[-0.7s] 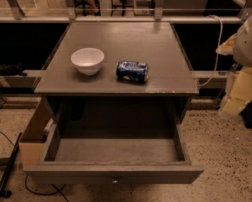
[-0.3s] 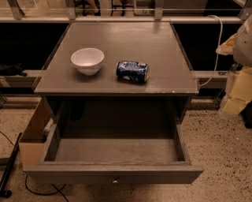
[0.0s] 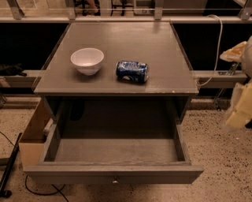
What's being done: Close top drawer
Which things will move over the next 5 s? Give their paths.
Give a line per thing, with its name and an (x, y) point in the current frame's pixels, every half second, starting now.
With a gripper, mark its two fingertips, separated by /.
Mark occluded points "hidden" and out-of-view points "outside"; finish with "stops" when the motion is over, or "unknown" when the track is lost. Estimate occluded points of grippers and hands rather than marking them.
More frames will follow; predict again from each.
robot gripper with yellow fingers: (220, 57)/(224, 127) (219, 92)/(223, 171) (210, 131)/(213, 188) (197, 172)/(199, 192) (186, 191)/(188, 198) (177, 194)/(181, 200) (171, 195)/(177, 200) (167, 195)/(173, 200) (163, 196)/(169, 200) (160, 189)/(166, 200) (157, 173)/(162, 200)

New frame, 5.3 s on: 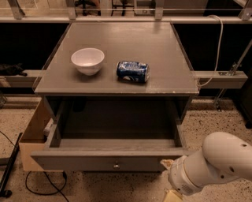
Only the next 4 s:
gray drawer with metal knob: (117, 131) (117, 127) (117, 123) (117, 119) (117, 114) (117, 111) (118, 109) stops
robot gripper with yellow fingers: (161, 162)/(162, 200) (150, 158)/(150, 195) (142, 151)/(140, 172) (140, 141)/(138, 167) (138, 132)/(136, 162) (137, 125)/(135, 162) (137, 127)/(135, 173) (139, 127)/(137, 171) (141, 124)/(140, 165)

